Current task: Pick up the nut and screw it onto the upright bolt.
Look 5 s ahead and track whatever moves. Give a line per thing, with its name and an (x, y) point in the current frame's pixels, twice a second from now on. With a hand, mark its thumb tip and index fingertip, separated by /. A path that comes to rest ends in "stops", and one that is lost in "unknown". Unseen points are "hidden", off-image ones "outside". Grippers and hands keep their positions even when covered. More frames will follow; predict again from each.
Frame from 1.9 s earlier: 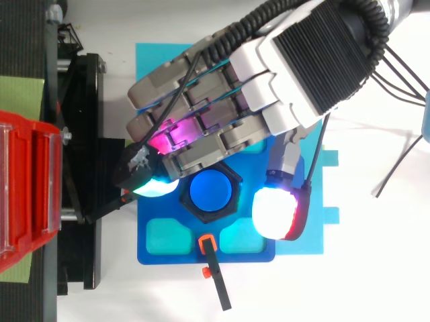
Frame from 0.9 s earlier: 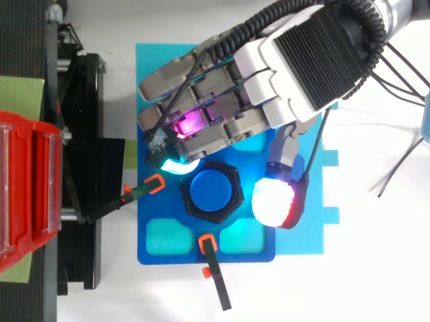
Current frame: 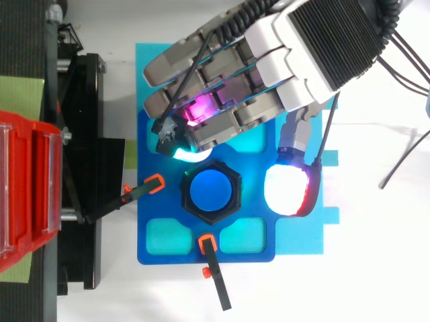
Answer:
five-fingered robot hand: (284, 203)/(191, 154) (281, 218)/(156, 183) (274, 226)/(148, 191) (277, 219)/(162, 180) (279, 211)/(176, 169) (284, 203)/(183, 158) (278, 223)/(152, 186) (262, 242)/(133, 203) (258, 242)/(138, 200) (261, 238)/(148, 193) (264, 234)/(158, 187)

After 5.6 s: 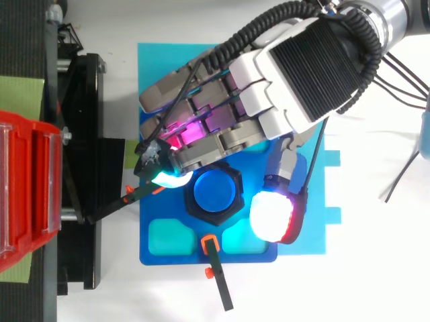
five-fingered robot hand: (269, 229)/(170, 178) (273, 223)/(174, 173) (276, 218)/(178, 167) (278, 214)/(182, 163) (280, 214)/(184, 164) (282, 214)/(178, 169) (279, 225)/(156, 200) (268, 230)/(143, 208) (249, 216)/(127, 182) (250, 208)/(122, 165) (256, 219)/(135, 184)

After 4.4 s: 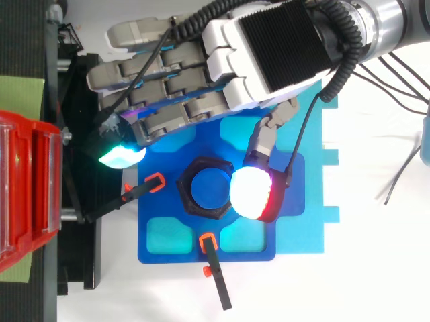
five-fingered robot hand: (248, 205)/(119, 159) (257, 221)/(133, 187) (253, 211)/(142, 173) (248, 201)/(152, 161) (243, 197)/(159, 155) (243, 207)/(152, 166) (244, 216)/(144, 175) (246, 227)/(142, 183) (247, 231)/(142, 185) (248, 233)/(150, 187) (250, 236)/(152, 188)

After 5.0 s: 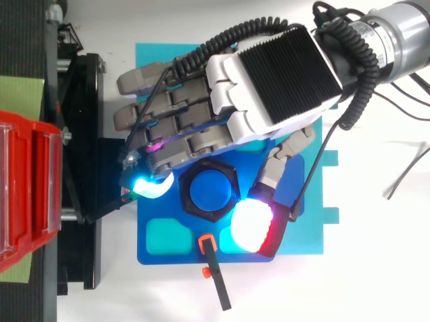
five-fingered robot hand: (250, 236)/(152, 188) (251, 239)/(160, 188) (252, 237)/(165, 185) (253, 230)/(168, 176) (256, 225)/(173, 170) (257, 222)/(178, 164) (259, 217)/(182, 159) (265, 209)/(192, 152) (274, 195)/(193, 137) (295, 210)/(171, 150) (285, 228)/(159, 171)

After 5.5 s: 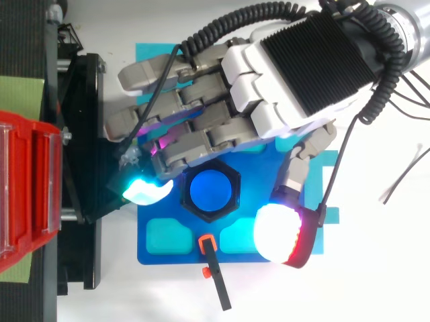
five-fingered robot hand: (275, 246)/(146, 193) (276, 247)/(154, 196) (276, 247)/(162, 198) (274, 248)/(163, 199) (263, 242)/(159, 194) (259, 240)/(158, 193) (262, 232)/(163, 185) (271, 213)/(175, 167) (279, 195)/(187, 149) (281, 194)/(191, 145) (280, 206)/(189, 152)

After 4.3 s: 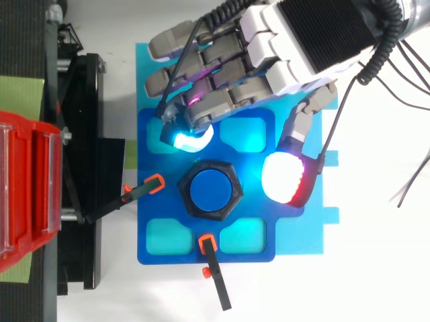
five-fingered robot hand: (281, 188)/(192, 142) (280, 201)/(190, 149) (280, 214)/(187, 157) (300, 204)/(196, 149) (325, 187)/(207, 137) (390, 199)/(263, 107) (356, 148)/(257, 32) (378, 133)/(299, 29) (391, 126)/(316, 32) (400, 123)/(317, 37) (406, 121)/(317, 42)

